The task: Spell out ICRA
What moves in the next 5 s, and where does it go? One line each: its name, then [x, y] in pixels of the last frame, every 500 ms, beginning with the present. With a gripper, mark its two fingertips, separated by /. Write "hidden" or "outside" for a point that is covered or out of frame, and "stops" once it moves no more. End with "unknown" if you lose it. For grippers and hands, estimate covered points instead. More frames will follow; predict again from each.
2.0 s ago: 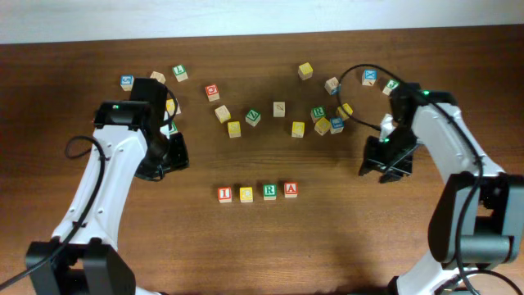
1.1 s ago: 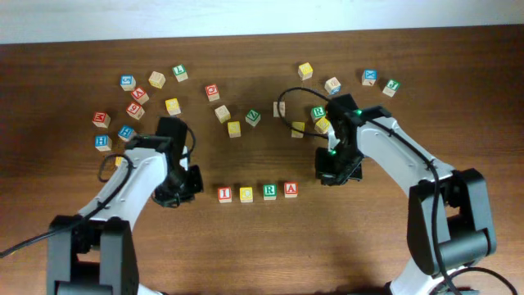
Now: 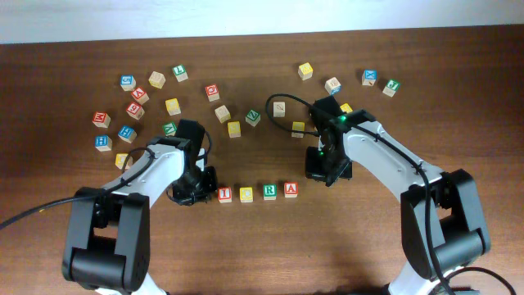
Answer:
red letter I block: [225, 194] [225, 194] [228, 194] [228, 194] [232, 196] [236, 197] [240, 198] hidden hidden hidden hidden
red letter A block: [291, 189] [291, 189] [291, 189] [291, 189] [286, 190] [282, 190] [279, 190] stops
robot's left gripper: [208, 199]/[208, 199] [207, 200]/[207, 200] [217, 199]/[217, 199] [213, 199]/[213, 199] [221, 192]/[221, 192] [227, 195]/[227, 195] [232, 197]/[232, 197] [212, 194]/[212, 194] [243, 221]/[243, 221] [247, 217]/[247, 217] [246, 211]/[246, 211]
robot's right gripper: [317, 179]/[317, 179] [317, 179]/[317, 179] [313, 183]/[313, 183] [301, 186]/[301, 186] [294, 188]/[294, 188] [288, 192]/[288, 192] [286, 190]/[286, 190] [297, 193]/[298, 194] [316, 186]/[316, 186] [335, 153]/[336, 153] [340, 138]/[342, 138]

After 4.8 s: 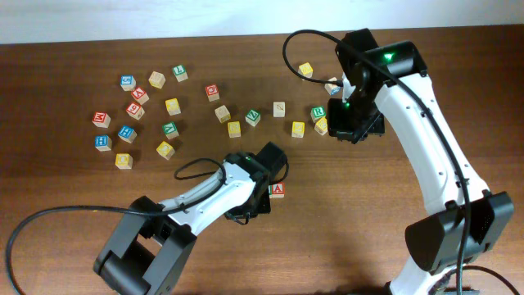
robot's left gripper: [246, 212]/[246, 212] [245, 208]/[245, 208] [248, 204]/[248, 204] [237, 208]/[237, 208] [222, 198]/[222, 198] [233, 198]/[233, 198] [225, 196]/[225, 196] [170, 199]/[175, 196] [157, 207]/[177, 194] stops
robot's right gripper: [340, 138]/[341, 138] [340, 138]/[342, 138] [339, 138]/[342, 138] [339, 140]/[341, 140] [323, 173]/[324, 174] [295, 185]/[297, 185] [300, 174]/[300, 175] [263, 171]/[263, 171] [264, 179]/[264, 179] [266, 182]/[266, 181] [280, 159]/[281, 159]

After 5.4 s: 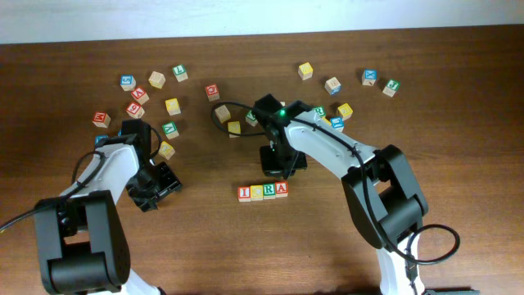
robot's left gripper: [157, 207]/[177, 194] [157, 207]/[177, 194] [158, 206]/[176, 194] [197, 199]/[197, 199] [229, 192]/[229, 192] [231, 192]/[231, 192] [220, 207]/[220, 207] [247, 208]/[247, 208] [248, 208]/[248, 208] [248, 207]/[248, 207] [212, 183]/[212, 183]
robot's right gripper: [278, 176]/[279, 176] [275, 180]/[276, 180] [275, 180]/[276, 180] [307, 187]/[308, 187] [288, 192]/[288, 192] [286, 194]/[286, 194] [295, 189]/[297, 189] [311, 169]/[312, 169] [318, 165]/[320, 165] [318, 165]/[320, 166] [308, 174]/[311, 174]

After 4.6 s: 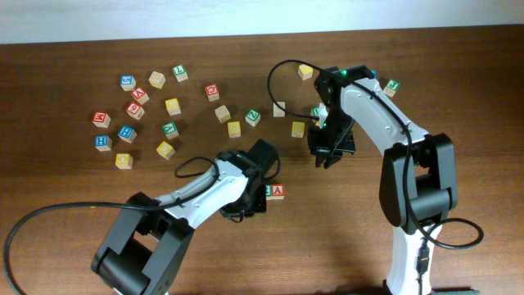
robot's left gripper: [247, 211]/[247, 211] [211, 187]/[211, 187] [225, 189]/[225, 189] [230, 190]/[230, 190] [201, 189]/[201, 189] [214, 190]/[214, 190] [224, 191]/[224, 191] [225, 190]/[225, 190] [225, 190]/[225, 190] [225, 190]/[225, 190] [228, 195]/[228, 195]
robot's right gripper: [318, 166]/[320, 166] [306, 176]/[309, 176] [283, 185]/[285, 185] [281, 185]/[283, 185] [296, 179]/[301, 180] [283, 187]/[287, 187] [276, 183]/[280, 183] [307, 191]/[309, 191] [289, 195]/[292, 195] stops

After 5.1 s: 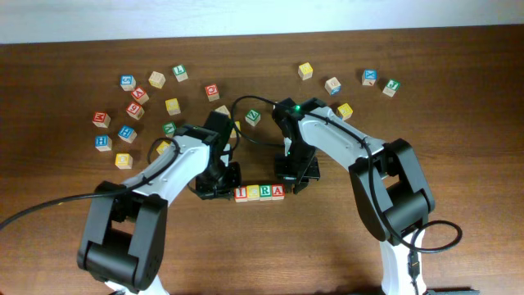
robot's left gripper: [230, 196]/[230, 196] [230, 192]/[230, 192] [223, 193]/[223, 193] [142, 153]/[183, 139] [128, 163]/[174, 147] stops
robot's right gripper: [286, 192]/[289, 193] [286, 193]/[289, 194] [293, 191]/[298, 191] [327, 153]/[373, 155] [364, 212]/[414, 213] [346, 182]/[394, 183] [352, 190]/[396, 185] [356, 188]/[397, 182] [352, 181]/[393, 173] stops

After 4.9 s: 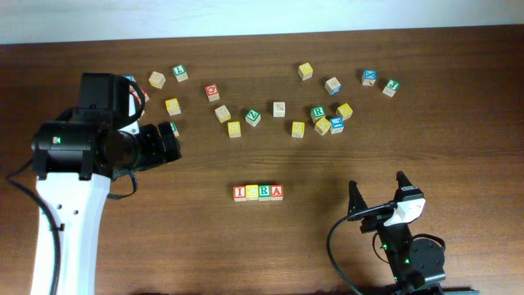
robot's left gripper: [127, 163]/[173, 147] [127, 163]/[173, 147] [127, 167]/[173, 151] [127, 177]/[174, 170] [144, 180]/[191, 194] [121, 185]/[164, 177] [126, 190]/[170, 185] stops

